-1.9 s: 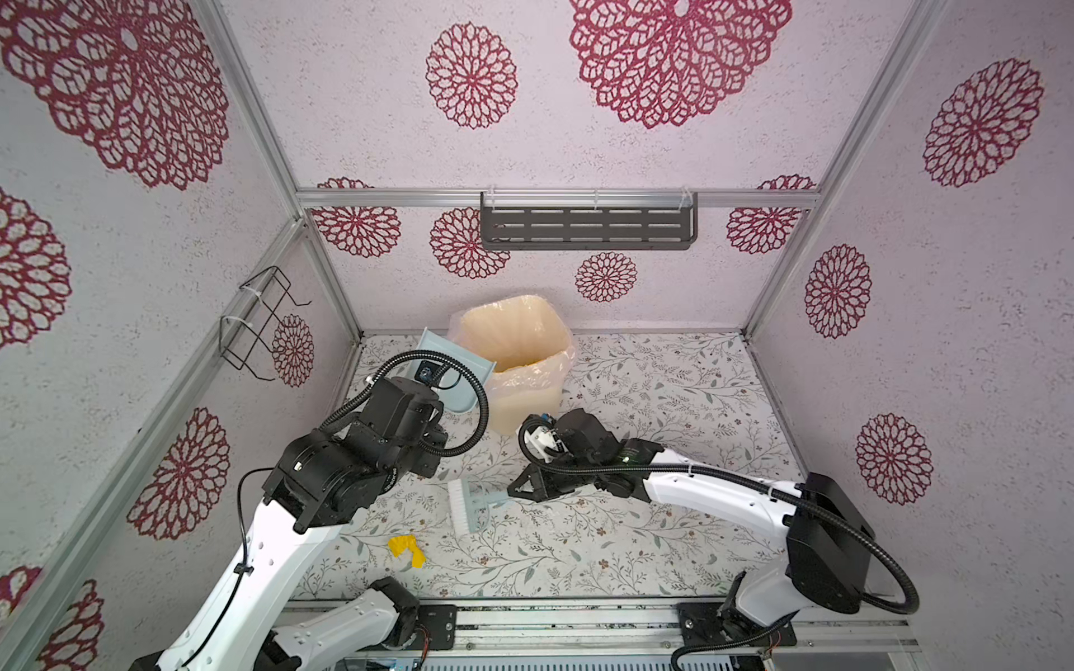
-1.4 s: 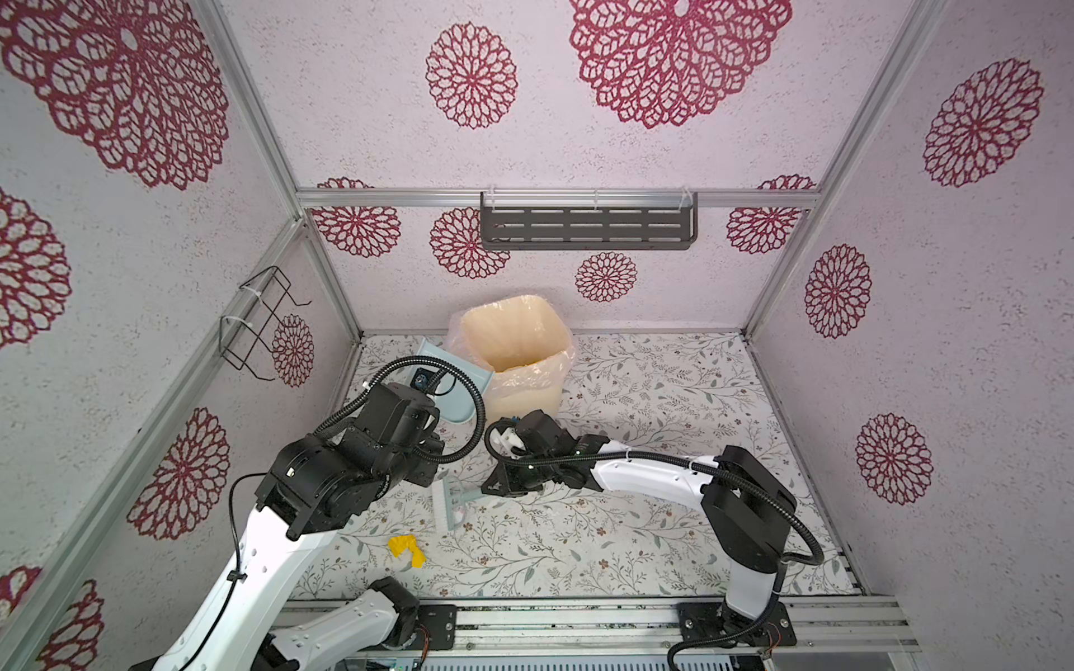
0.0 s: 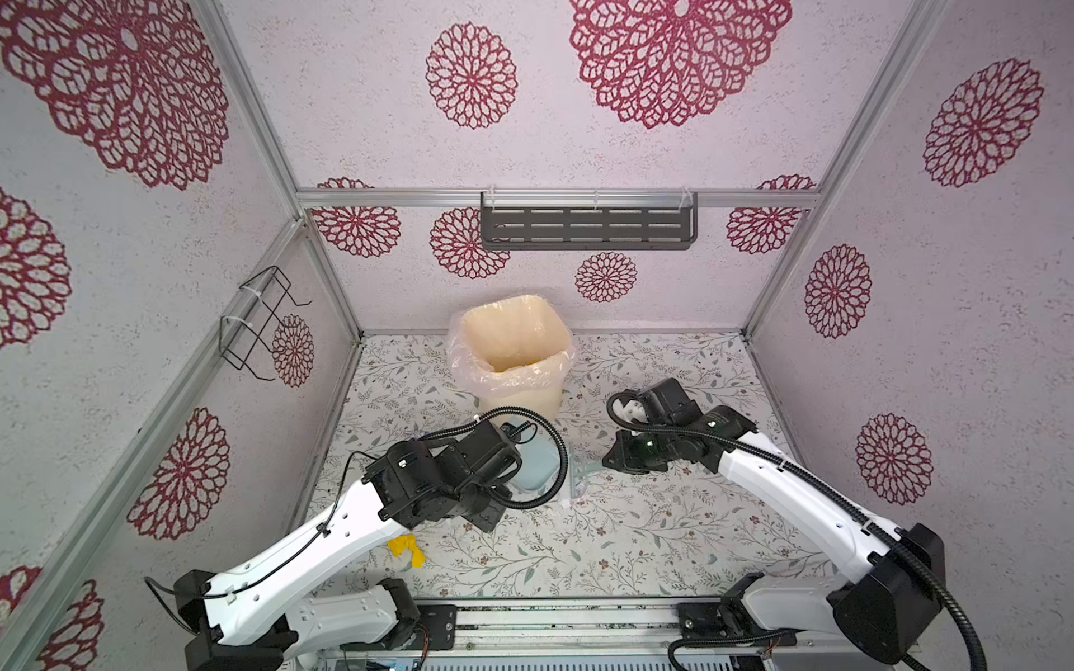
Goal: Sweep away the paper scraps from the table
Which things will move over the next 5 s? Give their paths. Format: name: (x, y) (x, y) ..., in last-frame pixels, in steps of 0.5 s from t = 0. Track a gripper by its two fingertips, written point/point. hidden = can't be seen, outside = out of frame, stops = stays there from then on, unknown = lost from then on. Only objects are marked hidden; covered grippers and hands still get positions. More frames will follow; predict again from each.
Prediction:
light blue dustpan: (532, 463) (540, 504) (549, 523) (554, 531) (555, 532) (555, 532) (555, 532) (553, 525) (557, 492) (563, 453) (528, 408)
light blue hand brush: (582, 475) (613, 460) (613, 461) (607, 461) (604, 467) (598, 470) (577, 485) (587, 470) (601, 466) (616, 466) (619, 463)
pink and white paper scrap: hidden (569, 485) (569, 485) (569, 485) (569, 485) (569, 489) hidden hidden hidden (559, 441) (524, 414)
robot's left gripper: (489, 496)/(499, 503) (501, 537)/(511, 542) (509, 553)/(518, 558) (516, 556)/(525, 562) (517, 559)/(526, 566) (517, 563)/(527, 568) (519, 561)/(528, 567) (517, 552)/(526, 558) (522, 533)/(531, 540) (531, 502)/(542, 509) (487, 441)/(500, 445)
robot's right gripper: (605, 462)/(608, 463) (635, 454)/(638, 454) (623, 455)/(627, 454) (617, 456)/(620, 454) (611, 459)/(614, 458) (597, 468)/(600, 467) (576, 495)/(578, 493) (599, 472)/(602, 471) (627, 459)/(630, 458) (636, 461)/(639, 461) (637, 455)/(640, 455)

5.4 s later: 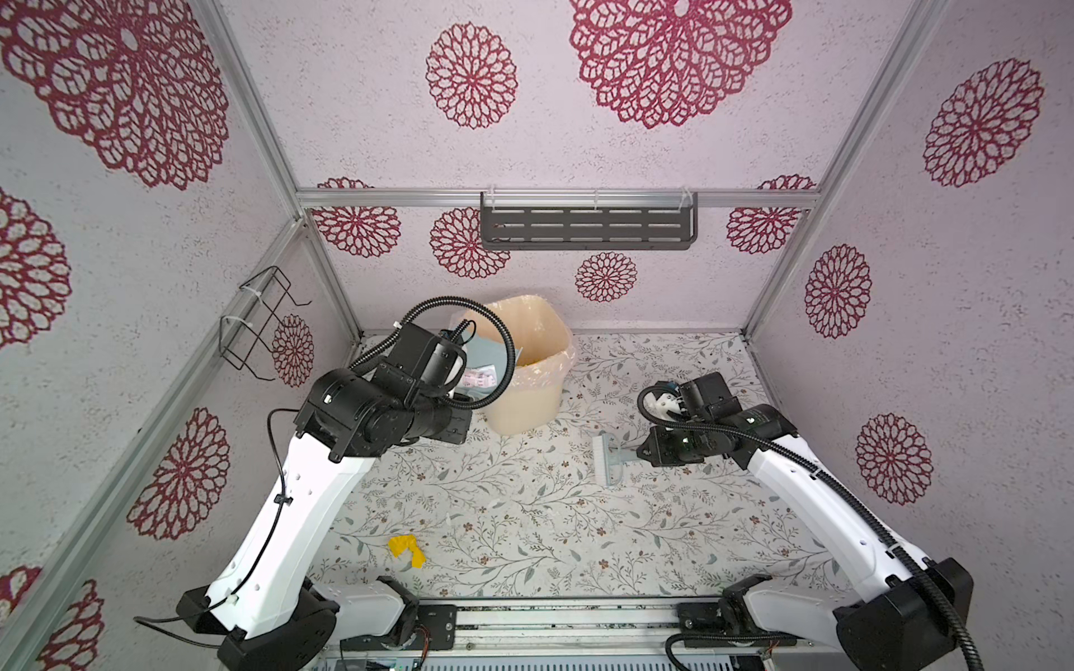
light blue dustpan: (478, 367) (479, 336) (487, 329) (495, 330) hidden hidden (488, 304) (473, 343) (463, 364) (454, 376) (454, 377)
light blue hand brush: (614, 458) (616, 458) (618, 457) (617, 457) (616, 457) (609, 461) (565, 478) (475, 506) (401, 519) (383, 530) (428, 536)
yellow paper scrap: (406, 549) (406, 549) (406, 549) (406, 549) (406, 549) (406, 549) (406, 549) (406, 549) (406, 549) (407, 549) (440, 548)
pink and white paper scrap: (478, 377) (468, 349) hidden hidden hidden hidden hidden hidden hidden (512, 366) (512, 366)
robot's left gripper: (452, 413)/(464, 416) (457, 371)/(468, 374) (446, 356)/(456, 362) (453, 340)/(460, 349) (458, 336)/(461, 346) (454, 325)/(458, 336) (448, 342)/(458, 350) (441, 395)/(453, 400) (430, 418)/(442, 422) (425, 430)/(437, 434) (422, 432)/(434, 436)
robot's right gripper: (640, 453)/(642, 453) (641, 454)/(644, 454) (644, 451)/(647, 451) (644, 450)/(646, 450) (644, 451)/(646, 451) (642, 450)/(644, 450) (597, 473)/(600, 473) (510, 498)/(512, 498) (435, 503)/(437, 502) (409, 513)/(411, 513) (446, 526)/(449, 525)

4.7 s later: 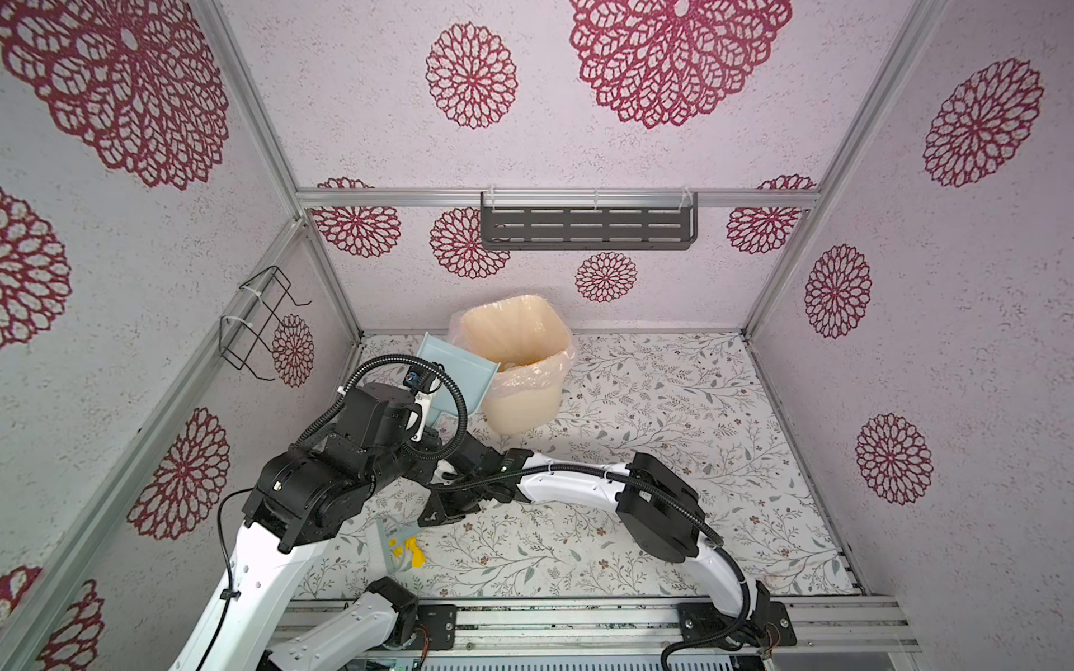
light blue dustpan: (453, 377) (455, 377) (460, 382) (489, 413) (519, 444) (547, 484) (568, 531) (574, 545) stops
light blue hand brush: (393, 537) (458, 535) (498, 518) (529, 513) (559, 508) (605, 482) (647, 473) (653, 477) (643, 479) (633, 482) (621, 485)
yellow paper scrap: (408, 550) (468, 547) (512, 535) (551, 526) (591, 516) stops
robot's left gripper: (423, 431)/(436, 435) (424, 432)/(436, 436) (430, 434)/(442, 438) (446, 444)/(458, 448) (481, 480)/(491, 485) (510, 521)/(520, 527) (526, 566)/(535, 574) (531, 577)/(540, 585) (533, 568)/(541, 576) stops
robot's right gripper: (420, 522)/(423, 521) (478, 522)/(481, 522) (523, 508)/(525, 507) (524, 505)/(527, 505) (581, 497)/(583, 497) (627, 466)/(630, 466) (672, 468)/(675, 468) (664, 470)/(667, 470) (650, 473)/(653, 472) (647, 474)/(650, 473) (637, 479)/(640, 477)

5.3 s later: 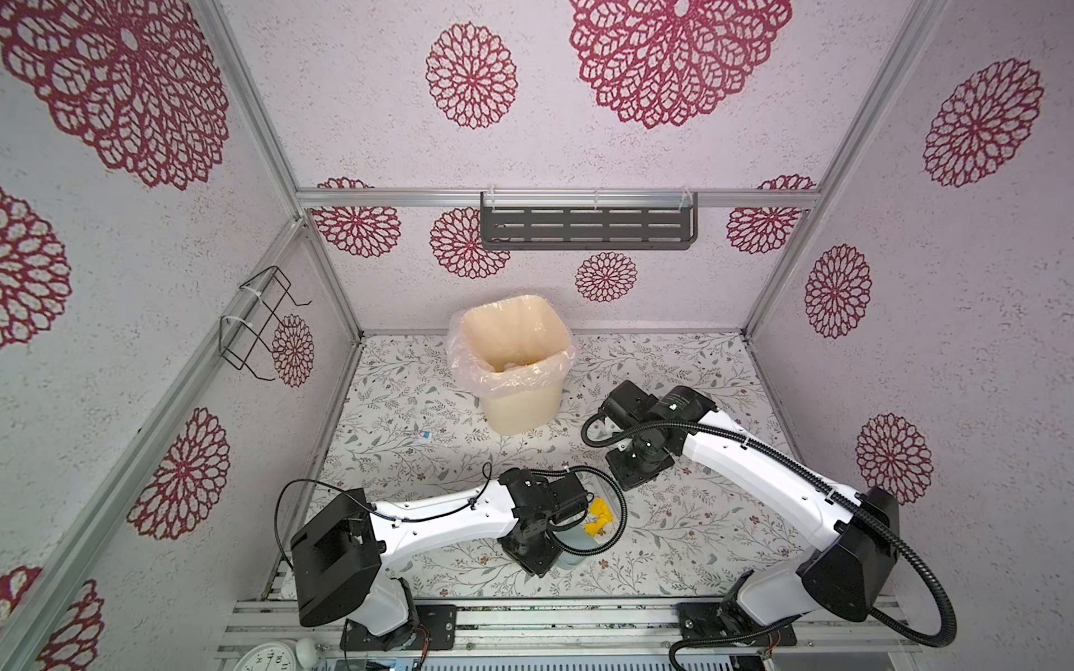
light blue dustpan: (572, 537) (572, 537) (572, 525) (577, 546) (582, 567) (584, 559) (586, 552) (587, 526) (589, 498) (554, 410) (510, 350)
light blue hand brush: (614, 486) (597, 505) (616, 488) (632, 506) (648, 523) (632, 514) (621, 507) (635, 493) (649, 478) (638, 466) (635, 458)
yellow paper scrap: (597, 517) (599, 557) (609, 550) (609, 550) (609, 550) (596, 547) (583, 544) (584, 512) (586, 478) (546, 407) (503, 348)
robot's left gripper: (530, 563)/(539, 570) (530, 563)/(539, 570) (529, 551)/(538, 558) (525, 581)/(534, 589) (536, 586)/(545, 595) (544, 574)/(551, 582) (548, 566)/(555, 575) (540, 559)/(547, 567) (542, 524)/(551, 532) (518, 462)/(529, 468) (475, 387)/(486, 389)
robot's right gripper: (623, 480)/(626, 478) (601, 493)/(603, 492) (631, 477)/(634, 475) (654, 507)/(658, 506) (654, 521)/(657, 520) (638, 515)/(641, 514) (619, 512)/(622, 511) (644, 491)/(648, 490) (668, 471)/(671, 471) (661, 458)/(664, 458) (658, 448)/(661, 448)

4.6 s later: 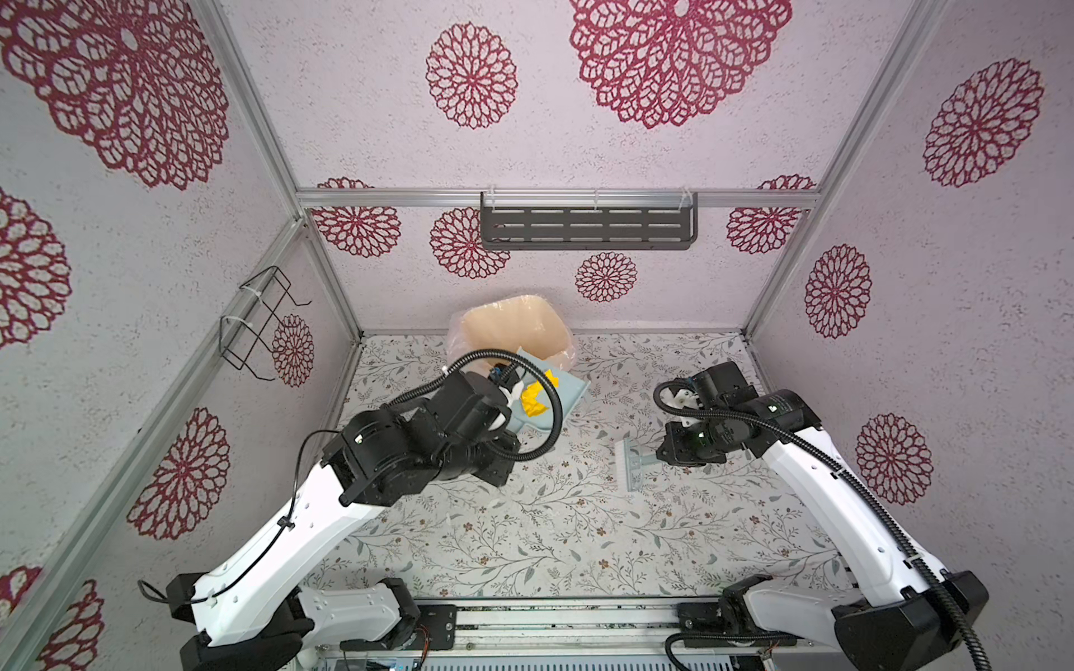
light blue dustpan: (545, 393) (502, 339) (498, 328) hidden hidden (503, 314) (496, 310) (438, 324) (371, 352) (357, 367) (356, 372)
light blue hand brush: (636, 463) (634, 456) (636, 456) (636, 454) (635, 453) (630, 456) (609, 467) (557, 476) (486, 465) (435, 436) (420, 431)
yellow paper scrap: (537, 393) (495, 337) (498, 327) hidden hidden hidden (529, 357) stops
robot's left gripper: (506, 443)/(518, 448) (470, 378)/(482, 380) (464, 349)/(474, 354) (461, 345)/(468, 354) (463, 336)/(467, 345) (468, 331)/(470, 341) (468, 328)/(471, 338) (413, 358)/(425, 365) (350, 418)/(365, 418) stops
robot's right gripper: (660, 455)/(663, 455) (660, 447)/(663, 447) (662, 446)/(664, 447) (661, 440)/(663, 441) (661, 441)/(664, 441) (656, 444)/(659, 444) (638, 452)/(641, 451) (571, 475)/(573, 472) (496, 464)/(497, 461) (455, 438)/(455, 435) (432, 428)/(431, 425)

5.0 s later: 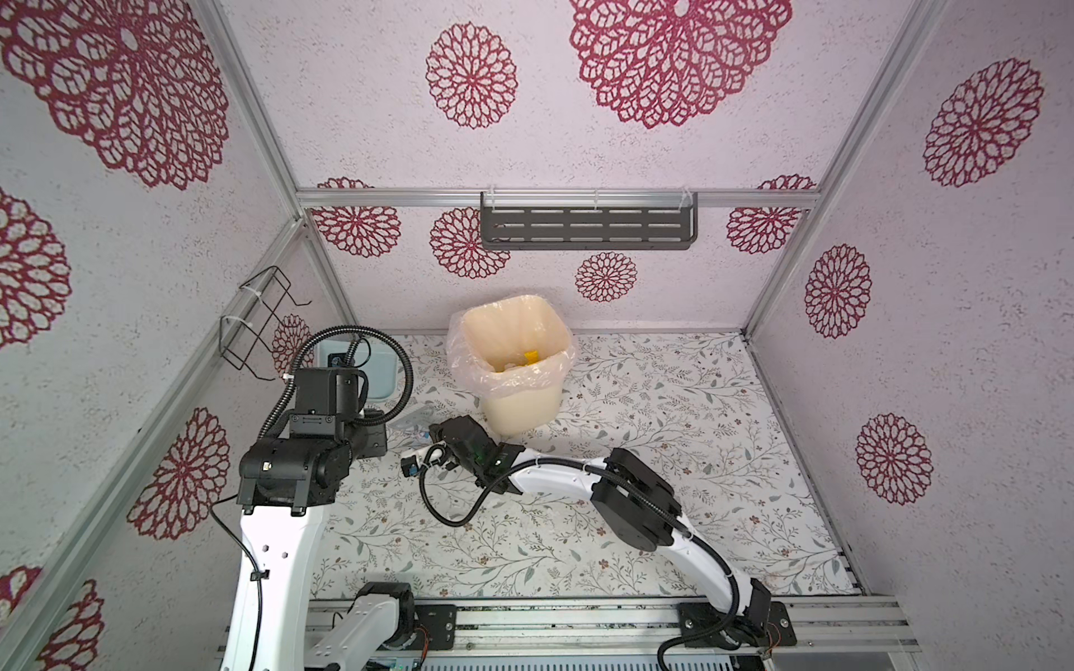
light blue dustpan: (356, 372) (361, 376) (366, 377) (368, 376) (368, 377) (369, 382) (449, 408) (505, 456) (539, 488) (551, 519) (552, 527)
light blue hand brush: (420, 431) (433, 454) (454, 510) (456, 526) (450, 523) (475, 530) (539, 513) (584, 498) (613, 464) (604, 455) (594, 461)
small blue paper scrap: (425, 436) hidden hidden hidden hidden (495, 528) hidden (569, 483) stops
robot's left gripper: (352, 426)/(366, 424) (355, 431)/(369, 429) (364, 432)/(377, 430) (365, 434)/(378, 432) (361, 437)/(375, 435) (365, 440)/(378, 439) (423, 450)/(435, 452) (478, 497)/(489, 502) (499, 531)/(509, 535) (517, 558)/(527, 564) (522, 559)/(531, 564)
robot's right gripper: (432, 428)/(431, 425) (441, 456)/(440, 454) (476, 519)/(474, 517) (486, 523)/(485, 519) (479, 517)/(481, 513) (494, 515)/(496, 514) (562, 502)/(564, 502) (607, 486)/(610, 485) (634, 449)/(637, 448) (613, 446)/(616, 445) (597, 448)/(599, 446)

